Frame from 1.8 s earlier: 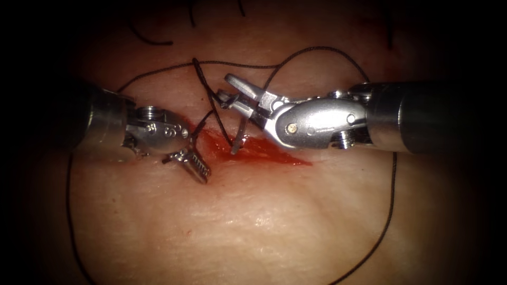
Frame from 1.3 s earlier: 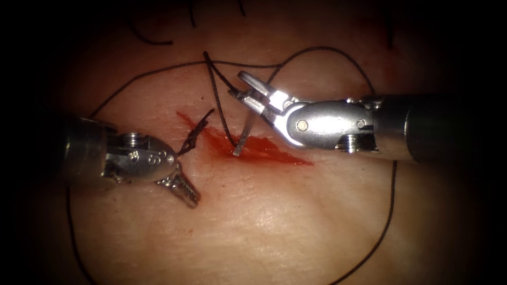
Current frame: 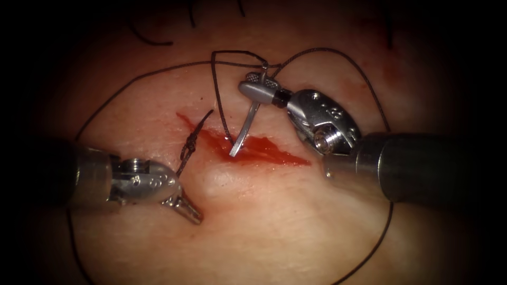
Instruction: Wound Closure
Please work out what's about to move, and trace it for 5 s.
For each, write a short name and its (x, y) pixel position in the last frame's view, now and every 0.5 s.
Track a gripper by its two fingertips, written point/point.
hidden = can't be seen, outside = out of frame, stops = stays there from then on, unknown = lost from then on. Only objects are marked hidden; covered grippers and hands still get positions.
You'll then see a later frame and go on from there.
curved suture needle: (253, 111) (249, 109) (246, 108) (251, 112) (256, 116) (247, 126) (213, 159) (204, 169) (214, 161) (220, 155) (221, 153)
left gripper: (164, 199)/(200, 222) (162, 202)/(198, 224) (161, 205)/(197, 226) (162, 207)/(199, 228) (162, 208)/(199, 229) (162, 208)/(198, 229) (162, 208)/(199, 229) (165, 204)/(196, 226) (180, 184)/(188, 211) (195, 171)/(189, 199) (208, 167)/(204, 190)
right gripper: (240, 87)/(246, 77) (234, 88)/(240, 80) (230, 91)/(236, 84) (235, 97)/(240, 93) (241, 104)/(244, 101) (233, 111)/(236, 109) (209, 129)/(212, 132) (205, 117)/(208, 121) (226, 114)/(236, 103) (244, 118)/(257, 98) (259, 133)/(270, 110)

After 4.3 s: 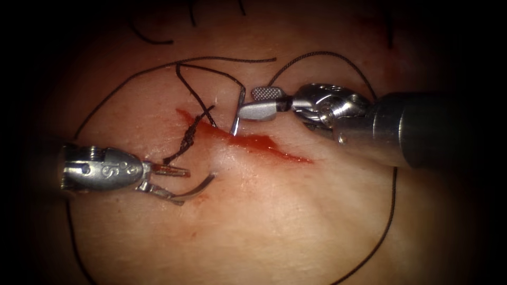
curved suture needle: (220, 156) (221, 154) (221, 152) (216, 158) (186, 194) (186, 139) (168, 98) (144, 66) (120, 34) (110, 25) (104, 22)
left gripper: (189, 173)/(183, 203) (203, 168)/(198, 194) (216, 164)/(213, 185) (221, 169)/(217, 186) (188, 209)/(177, 226) (190, 149)/(176, 172) (181, 103)/(171, 124) (168, 67)/(163, 84) (155, 31)/(155, 44) (142, 24)/(143, 37) (129, 24)/(131, 37)
right gripper: (238, 112)/(252, 93) (253, 127)/(265, 105) (268, 141)/(277, 118) (280, 154)/(287, 129) (279, 162)/(287, 136) (279, 166)/(287, 140) (265, 172)/(274, 140) (247, 178)/(259, 139) (230, 184)/(243, 139) (220, 176)/(229, 146) (212, 165)/(216, 154)

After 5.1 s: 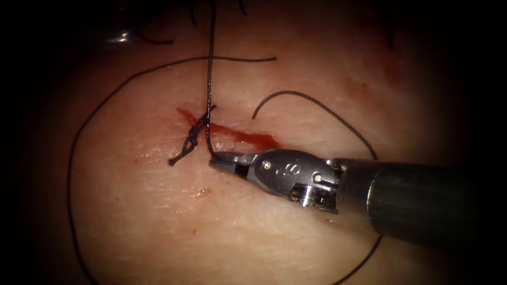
curved suture needle: (103, 21) (124, 63) (145, 104) hidden hidden hidden hidden hidden (71, 55) hidden hidden
black suture thread: (224, 158) (231, 160) (238, 161) (228, 157) (220, 154) (220, 154) (218, 154) (221, 159) (219, 163) (207, 164) (209, 164)
left gripper: (127, 25)/(128, 37) (143, 67)/(145, 87) (160, 109)/(161, 136) outside outside outside outside outside (57, 71)/(58, 92) outside outside
right gripper: (210, 163)/(213, 156) (244, 208)/(247, 202) (278, 254)/(280, 249) (275, 240)/(284, 207) (248, 214)/(261, 163) (198, 192)/(210, 148) (255, 219)/(258, 210) (303, 255)/(311, 249) (337, 284)/(349, 265) (290, 246)/(304, 192) (233, 185)/(244, 142)

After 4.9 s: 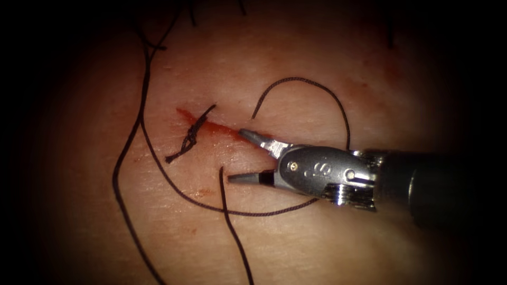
curved suture needle: hidden hidden hidden (84, 69) (84, 74) (85, 78) (86, 81) (86, 82) stops
black suture thread: (208, 164) (211, 164) (214, 164) (215, 166) (213, 171) (211, 176) (210, 179) (211, 179) (218, 177) (224, 176) (231, 173)
left gripper: outside outside outside (65, 81)/(65, 101) (66, 85)/(66, 106) (67, 89)/(68, 110) (68, 92)/(68, 112) (68, 92)/(68, 113) (69, 94)/(69, 115) stops
right gripper: (228, 179)/(239, 132) (253, 211)/(261, 179) (279, 243)/(283, 225) (294, 251)/(298, 237) (296, 225)/(301, 196) (297, 198)/(305, 155) (280, 186)/(288, 136) (248, 195)/(253, 152) (257, 211)/(261, 184) (267, 226)/(269, 215) (300, 254)/(302, 247)

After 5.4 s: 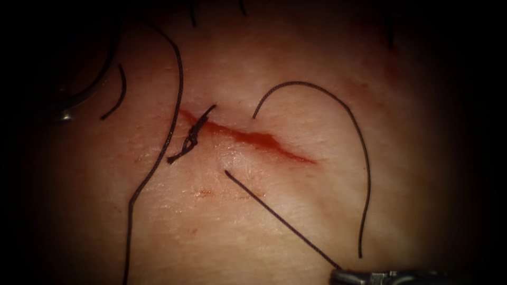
black suture thread: (236, 169) (235, 160) (236, 155) (238, 158) (232, 157) (232, 157) (231, 157) (232, 154) (234, 158) stops
right gripper: (331, 279)/(334, 272) outside outside outside (407, 192)/(410, 138) (265, 151)/(270, 105) (240, 189)/(245, 143) (212, 187)/(214, 158) (217, 184)/(218, 177) (219, 211)/(221, 203) (221, 219)/(222, 201)

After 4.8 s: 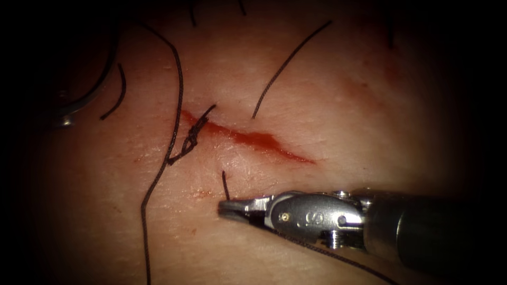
curved suture needle: (90, 90) (94, 93) (103, 105) (160, 138) (452, 107) (452, 103) (424, 153) (396, 203) stops
black suture thread: (232, 159) (230, 161) (229, 162) (250, 167) (301, 190) (315, 188) (317, 186) (318, 183) stops
left gripper: (71, 98)/(72, 122) (74, 101)/(78, 125) (84, 114)/(88, 143) (167, 153)/(167, 192) (472, 112)/(475, 150) (449, 95)/(448, 116) (374, 65)/(361, 132) (299, 35)/(275, 147) (279, 120)/(264, 199) (263, 201)/(258, 248) (315, 227)/(310, 258)
right gripper: (219, 211)/(219, 204) (225, 229)/(226, 197) (277, 242)/(280, 194) (408, 225)/(416, 178) outside outside outside outside outside (396, 208)/(409, 152) (391, 211)/(404, 156)

